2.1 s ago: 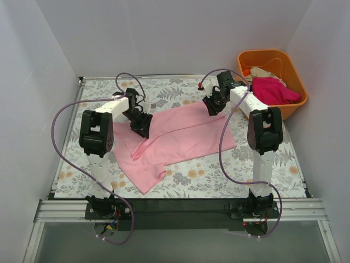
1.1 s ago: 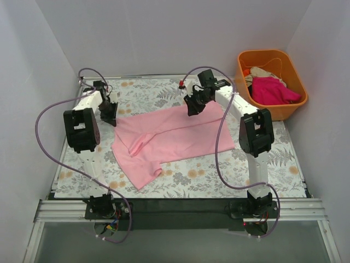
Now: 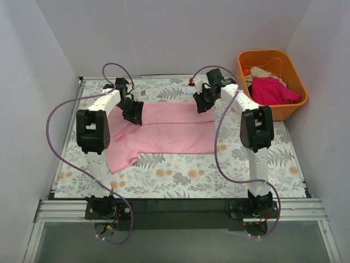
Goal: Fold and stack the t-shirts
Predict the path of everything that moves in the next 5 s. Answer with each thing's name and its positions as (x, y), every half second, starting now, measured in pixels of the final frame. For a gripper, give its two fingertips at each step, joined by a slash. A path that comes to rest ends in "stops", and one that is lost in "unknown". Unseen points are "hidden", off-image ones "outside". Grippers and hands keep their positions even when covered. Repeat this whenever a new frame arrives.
robot's left gripper: (137, 124)/(141, 124) (134, 120)/(139, 121) (135, 120)/(138, 121) (134, 121)/(138, 122) (136, 123)/(137, 124) (137, 132)/(142, 134) (119, 131)/(125, 135) (109, 175)/(112, 180) (108, 166)/(110, 172) (114, 166)/(116, 172) (116, 168)/(116, 170)
robot's right gripper: (198, 112)/(201, 110) (198, 113)/(201, 111) (199, 113)/(201, 111) (200, 113)/(202, 110) (200, 112)/(202, 110) (201, 114)/(204, 112) (210, 129)/(213, 124) (214, 149)/(215, 143) (213, 146)/(214, 141) (211, 154)/(213, 148) (211, 153)/(212, 150)

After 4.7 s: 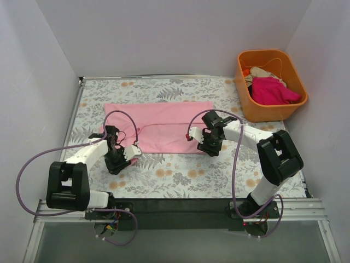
pink t-shirt: (155, 130) (155, 130) (155, 130) (155, 130) (155, 130) (155, 130) (157, 129) (160, 125) (161, 122) stops
robot's left gripper: (116, 168)/(118, 174) (116, 168)/(116, 170) (118, 155)/(119, 156) (112, 173)/(114, 180) (111, 167)/(112, 175) (113, 171)/(113, 173) (112, 163)/(112, 164) (109, 123)/(110, 124) (111, 113)/(112, 114) (114, 111)/(115, 112) (113, 113)/(118, 115)
robot's right gripper: (211, 156)/(212, 149) (212, 151)/(212, 150) (213, 148)/(213, 147) (212, 147)/(212, 146) (212, 148)/(212, 147) (213, 148)/(213, 147) (215, 147)/(215, 146) (217, 126)/(218, 125) (212, 113)/(212, 112) (212, 111)/(212, 110) (210, 114)/(214, 106)

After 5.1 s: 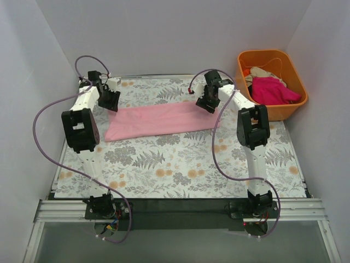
pink t-shirt: (162, 119) (162, 119) (162, 122) (166, 133) (168, 134) (167, 136) (166, 134) (166, 131) stops
robot's left gripper: (111, 109)/(117, 111) (116, 121)/(120, 122) (118, 128)/(122, 128) (132, 99)/(139, 102) (136, 94)/(142, 95) (145, 113)/(149, 114) (152, 102)/(159, 105) (142, 104)/(147, 110) (141, 164)/(141, 173) (151, 173)/(148, 182) (157, 171)/(155, 179)
robot's right gripper: (210, 112)/(214, 102) (210, 112)/(212, 108) (210, 130)/(211, 128) (181, 169)/(181, 165) (194, 147)/(195, 144) (192, 157)/(193, 156) (182, 158)/(183, 154) (194, 163)/(193, 153) (195, 174)/(192, 165) (191, 175)/(187, 167) (189, 174)/(185, 168)

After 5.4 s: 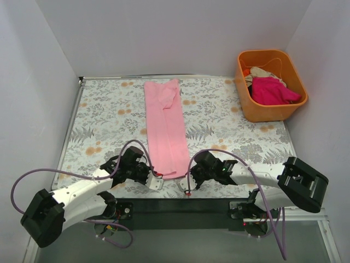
pink t-shirt: (166, 129) (166, 129) (166, 121) (166, 116) (166, 115) (166, 115) (166, 115) (166, 115) (165, 116) (165, 117) (165, 122)
robot's left gripper: (155, 174)/(154, 176) (156, 171)/(156, 172) (154, 146)/(154, 147) (152, 126)/(152, 127) (146, 114)/(149, 121) (154, 135)/(156, 142) (153, 148)/(154, 155) (154, 149)/(154, 153) (153, 149)/(153, 150) stops
robot's right gripper: (188, 173)/(187, 172) (186, 165)/(186, 164) (184, 141)/(184, 140) (182, 121)/(182, 120) (184, 122)/(184, 110) (187, 134)/(187, 128) (189, 148)/(187, 142) (187, 145)/(186, 143) (187, 144)/(187, 143) (187, 144)/(187, 143) (188, 141)/(188, 140)

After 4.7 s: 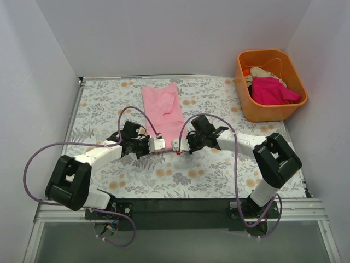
pink t-shirt: (165, 118) (166, 125) (167, 125) (167, 120) (167, 119) (166, 119) (165, 124) (166, 137) (166, 141) (167, 140) (166, 136)
robot's left gripper: (152, 151)/(152, 152) (149, 149)/(149, 150) (148, 129)/(148, 130) (146, 108)/(147, 109) (146, 103)/(147, 104) (149, 113)/(150, 114) (155, 149)/(155, 150) (151, 151)/(152, 152) (150, 144)/(151, 146) (145, 134)/(146, 135) (141, 127)/(142, 127)
robot's right gripper: (188, 145)/(187, 144) (188, 144)/(188, 143) (185, 123)/(185, 122) (181, 100)/(181, 99) (179, 92)/(179, 91) (186, 108)/(186, 107) (192, 148)/(192, 147) (191, 147)/(191, 146) (186, 137)/(185, 136) (181, 119)/(181, 118) (173, 111)/(173, 110)

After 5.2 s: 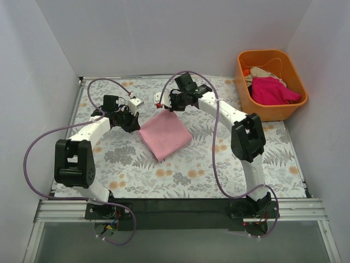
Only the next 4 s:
pink t-shirt: (165, 135) (163, 133) (159, 127) (157, 125) (157, 125) (145, 119) (115, 104) (101, 95) (101, 93)
robot's left gripper: (140, 128)/(141, 128) (139, 127)/(140, 128) (138, 114)/(139, 115) (134, 89)/(142, 91) (154, 123)/(172, 124) (147, 131)/(164, 131) (104, 114)/(120, 110) (91, 101)/(107, 100) (91, 95)/(107, 93)
robot's right gripper: (170, 108)/(170, 107) (170, 113)/(169, 112) (171, 111)/(171, 105) (178, 101)/(183, 83) (195, 104)/(205, 87) (206, 110)/(218, 95) (208, 110)/(220, 96) (207, 113)/(219, 99) (207, 113)/(219, 99)

